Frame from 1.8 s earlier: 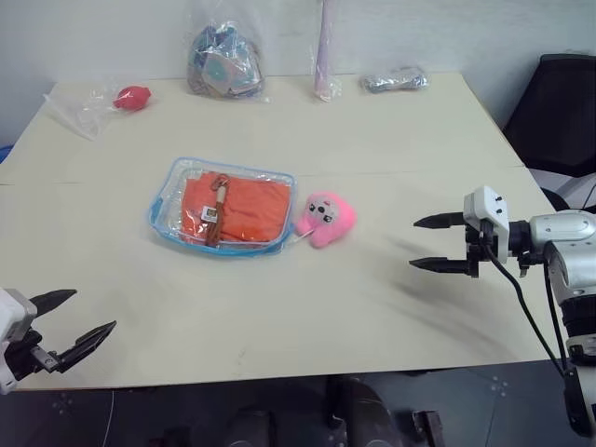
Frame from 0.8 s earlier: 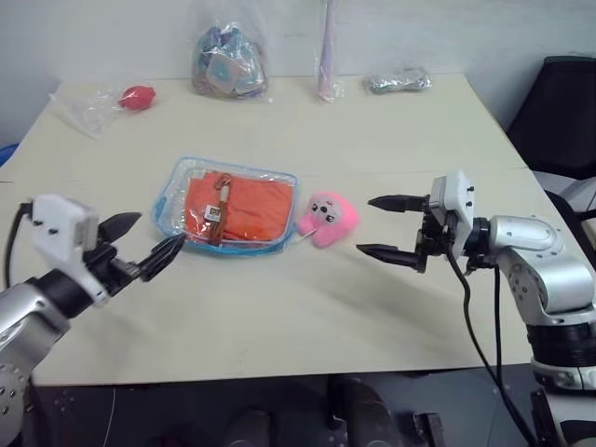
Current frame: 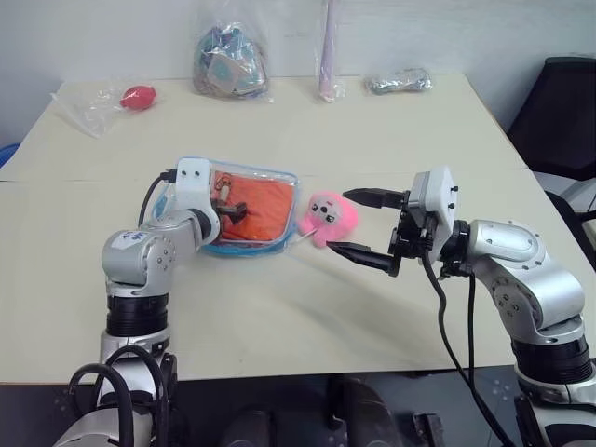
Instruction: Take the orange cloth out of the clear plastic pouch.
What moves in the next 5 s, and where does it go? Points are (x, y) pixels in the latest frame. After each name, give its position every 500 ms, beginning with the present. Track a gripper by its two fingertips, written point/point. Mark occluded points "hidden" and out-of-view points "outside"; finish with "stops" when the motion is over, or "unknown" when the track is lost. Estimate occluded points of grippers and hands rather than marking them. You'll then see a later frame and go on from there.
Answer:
brown lanyard strap: (221, 210) (182, 196) (44, 229) (35, 287) (34, 291) (34, 291) (34, 291) (34, 291) (34, 291) (34, 291) (30, 295)
clear pouch with blue trim: (228, 206) (226, 206) (230, 205) (228, 206) (224, 207) (224, 207) (224, 208) (235, 238) (229, 242) stops
orange cloth: (238, 208) (235, 208) (240, 207) (238, 208) (234, 209) (234, 209) (234, 209) (243, 239) (240, 242) stops
pink plush toy: (330, 219) (326, 219) (332, 219) (330, 219) (324, 219) (324, 219) (324, 219) (335, 227) stops
left gripper: (210, 206)/(235, 213) (176, 196)/(187, 200) (35, 232)/(46, 237) (28, 287)/(39, 290) (119, 199)/(147, 241) (155, 209)/(163, 238) (166, 225)/(169, 231) (174, 265)/(177, 271) (170, 263)/(176, 288) (173, 239)/(187, 272) (184, 226)/(203, 259)
right gripper: (342, 194)/(326, 243) (340, 192)/(324, 243) (317, 208)/(315, 264) (316, 212)/(315, 268) (330, 214)/(326, 265) (336, 215)/(328, 265) (342, 215)/(332, 264) (345, 233)/(345, 288) (347, 220)/(343, 271) (344, 211)/(328, 247) (337, 212)/(323, 232)

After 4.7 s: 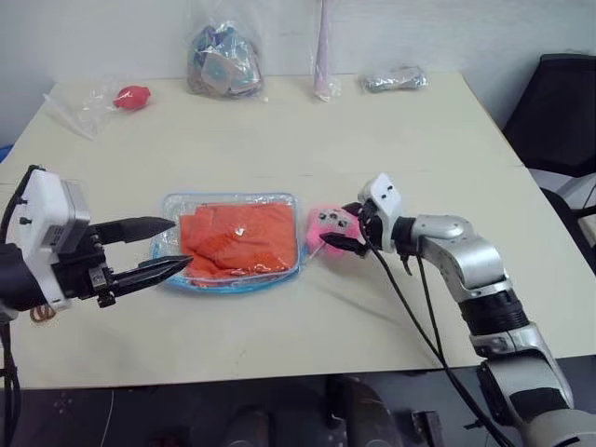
clear pouch with blue trim: (227, 243) (224, 242) (224, 242) (224, 243) (223, 246) (223, 246) (223, 246) (221, 246) (229, 244) (242, 242) (261, 247)
orange cloth: (238, 243) (235, 241) (234, 240) (234, 242) (232, 246) (232, 246) (232, 246) (232, 246) (239, 245) (252, 243) (271, 247)
pink plush toy: (333, 232) (332, 227) (312, 237) (274, 312) (258, 330) (258, 323) (258, 322) (255, 320) (239, 318) (217, 314) (180, 308)
left gripper: (176, 223)/(194, 258) (189, 228)/(209, 260) (201, 241)/(218, 273) (221, 253)/(235, 286) (217, 260)/(231, 293) (228, 277)/(239, 312) (250, 302)/(259, 335) (248, 315)/(251, 328) (228, 315)/(231, 323) (205, 311)/(209, 320) (166, 303)/(173, 312)
right gripper: (342, 208)/(319, 236) (333, 215)/(325, 229) (329, 230)/(321, 243) (282, 299)/(282, 315) (258, 307)/(266, 341) (271, 270)/(284, 332) (281, 247)/(291, 298) (276, 244)/(286, 291) (286, 251)/(293, 278) (303, 256)/(308, 268) (327, 257)/(333, 264)

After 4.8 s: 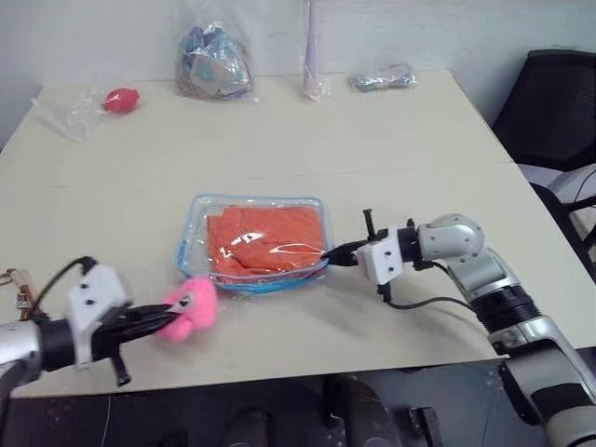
clear pouch with blue trim: (255, 244) (270, 253) (278, 255) (278, 255) (280, 255) (281, 255) (282, 254) (283, 254) (284, 254) stops
orange cloth: (266, 244) (278, 252) (285, 255) (285, 255) (287, 255) (288, 255) (290, 254) (290, 254) (290, 253) stops
pink plush toy: (188, 309) (168, 307) (159, 320) (166, 320) (167, 321) (168, 321) (169, 320) (168, 319) stops
left gripper: (174, 305)/(180, 314) (155, 298)/(162, 310) (134, 289)/(156, 324) (188, 250)/(198, 303) (222, 254)/(227, 303) (230, 258)/(233, 302) (232, 266)/(232, 298) (237, 273)/(237, 301) (241, 279)/(243, 305) (239, 275)/(240, 301) (242, 277)/(242, 289)
right gripper: (320, 256)/(325, 262) (337, 257)/(344, 268) (345, 249)/(354, 293) (354, 264)/(361, 322) (351, 268)/(353, 325) (351, 268)/(352, 325) (353, 269)/(354, 324) (355, 270)/(356, 325) (356, 272)/(357, 327) (356, 269)/(356, 324) (356, 262)/(354, 316)

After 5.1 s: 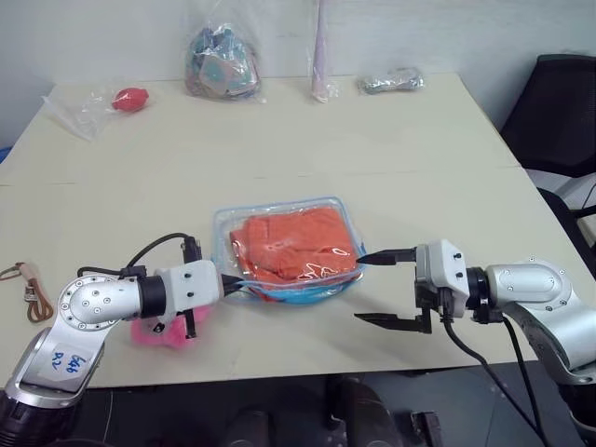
clear pouch with blue trim: (287, 250) (298, 236) (304, 233) (304, 233) (304, 231) (306, 231) (311, 229) (306, 230) (304, 233) (308, 233) (297, 232)
orange cloth: (294, 250) (305, 236) (309, 234) (309, 234) (306, 232) (309, 237) (317, 249) (334, 252) (372, 224) (428, 220) (449, 242)
pink plush toy: (170, 315) (192, 305) (203, 301) (206, 298) (206, 298) (215, 294) (243, 276) (243, 276) (239, 277) (239, 274) (227, 276)
left gripper: (244, 279)/(243, 286) (259, 249)/(259, 256) (267, 242)/(268, 248) (270, 241)/(271, 248) (272, 240)/(272, 247) (278, 238)/(278, 244) (296, 221)/(297, 228) (284, 227)/(285, 232) (266, 238)/(271, 250) (232, 227)/(242, 261) (204, 243)/(212, 279)
right gripper: (356, 261)/(354, 315) (339, 268)/(339, 283) (334, 251)/(326, 277) (339, 241)/(326, 268) (324, 239)/(314, 261) (315, 248)/(314, 261) (311, 260)/(312, 269) (355, 241)/(357, 253) (426, 192)/(427, 211) (467, 218)/(465, 230) (471, 238)/(474, 266)

